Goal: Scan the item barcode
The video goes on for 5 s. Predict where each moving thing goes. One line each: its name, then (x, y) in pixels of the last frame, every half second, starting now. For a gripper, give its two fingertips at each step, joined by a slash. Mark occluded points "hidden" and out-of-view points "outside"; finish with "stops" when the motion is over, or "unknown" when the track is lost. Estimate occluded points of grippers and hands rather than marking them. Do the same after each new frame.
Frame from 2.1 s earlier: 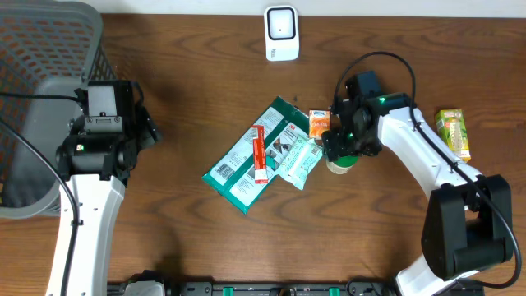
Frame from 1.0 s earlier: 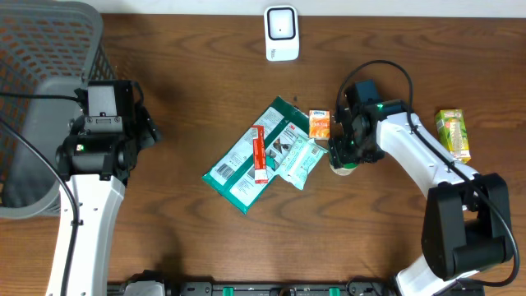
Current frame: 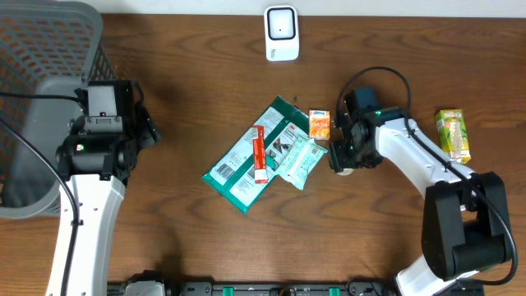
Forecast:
white jar with green lid: (346, 161) (355, 148) (365, 135) (367, 134) (364, 142) (362, 150) (362, 158) stops
robot's right gripper: (333, 164)/(356, 160) (351, 141)/(376, 141) (359, 121)/(381, 125) (353, 132)/(374, 138) (352, 133)/(373, 138) (354, 153)/(376, 158) (352, 158)/(375, 163) (345, 153)/(380, 159) (359, 134)/(400, 140) (359, 141)/(394, 144) (353, 154)/(383, 155)

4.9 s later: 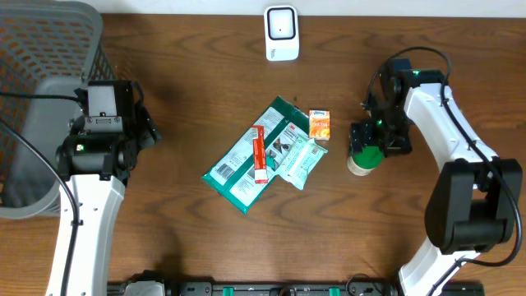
white jar with green lid: (365, 158) (366, 159) (369, 160) (369, 156) (355, 122) (320, 61) hidden hidden hidden (344, 66) (355, 109)
robot's right gripper: (351, 153)/(383, 155) (354, 154)/(379, 155) (353, 165)/(380, 165) (354, 161)/(377, 160) (342, 113)/(367, 113) (294, 35)/(319, 37) (273, 10)/(294, 11) outside outside (308, 34)/(333, 35) (340, 110)/(364, 109)

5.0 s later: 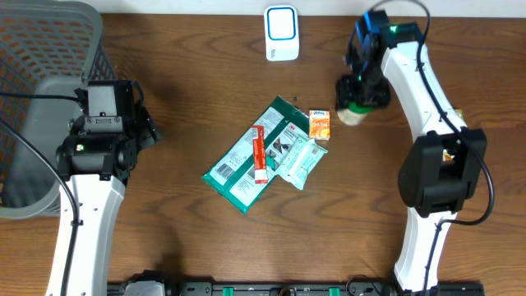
white jar with green lid: (355, 109) (393, 135) (417, 141) (417, 141) (422, 142) (434, 146) (441, 149) (442, 148) hidden hidden (442, 148)
robot's right gripper: (340, 110)/(364, 109) (379, 136)/(403, 138) (396, 138)/(434, 145) (394, 112)/(431, 122) (373, 132)/(380, 133) (407, 148)/(412, 148) (396, 144)/(414, 146) (347, 122)/(366, 130) (328, 114)/(344, 120) (323, 115)/(335, 120) (311, 115)/(321, 118)

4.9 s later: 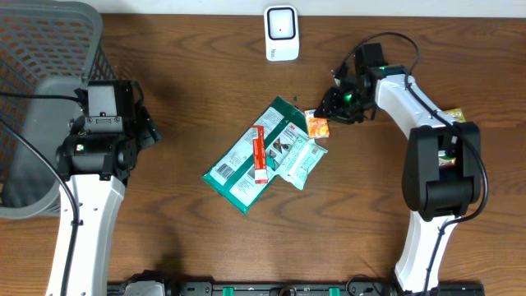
small orange tissue pack: (316, 123) (310, 123) (311, 130) (313, 133) (314, 136) (324, 128) (327, 113) (330, 61) (349, 79) (377, 81) (405, 75)
pale mint wipes packet: (301, 163) (301, 164) (300, 169) (299, 171) (298, 173) stops
robot's right gripper: (315, 114)/(324, 117) (314, 118)/(324, 120) (317, 127)/(328, 126) (318, 131)/(327, 130) (320, 134)/(325, 133) (333, 135)/(333, 135) (337, 112)/(337, 112) (343, 56)/(343, 56) outside (323, 45)/(335, 44) (436, 48)/(459, 56)

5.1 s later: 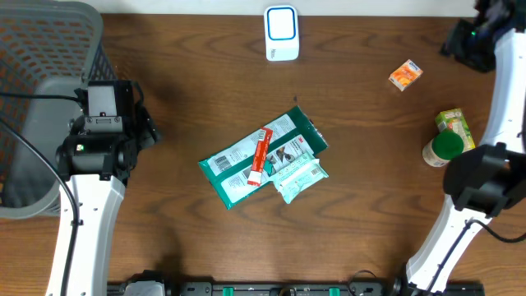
small orange tissue pack: (405, 75) (405, 75) (405, 75) (405, 72) (386, 64) (321, 7) (286, 8) (311, 16) (351, 51) (391, 86) (431, 120)
robot's right gripper: (444, 52)/(466, 64) (409, 64)/(425, 76) (400, 78)/(412, 89) (403, 77)/(408, 82) (398, 73)/(398, 73) (326, 8)/(326, 8) (295, 27)/(295, 27) (318, 33)/(318, 33) (421, 79)/(421, 79) (431, 119)/(468, 126) (390, 103)/(423, 111)

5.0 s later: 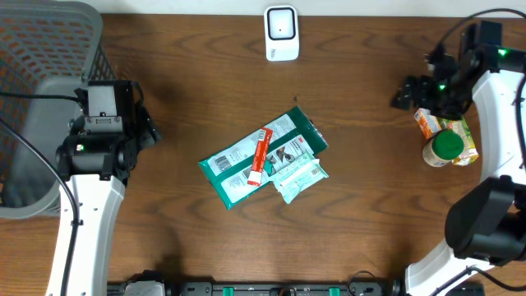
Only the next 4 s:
pale mint wipes packet: (298, 178) (298, 178) (294, 175) (309, 162) (327, 151) (338, 146) hidden (338, 141) (338, 143)
robot's right gripper: (390, 103)/(423, 111) (315, 152)/(339, 161) (296, 177)/(308, 181) (312, 164)/(314, 165) (341, 139)/(367, 139) (325, 118)/(333, 118) (314, 159)/(319, 159) (375, 167)/(387, 166) (327, 167)/(327, 167)

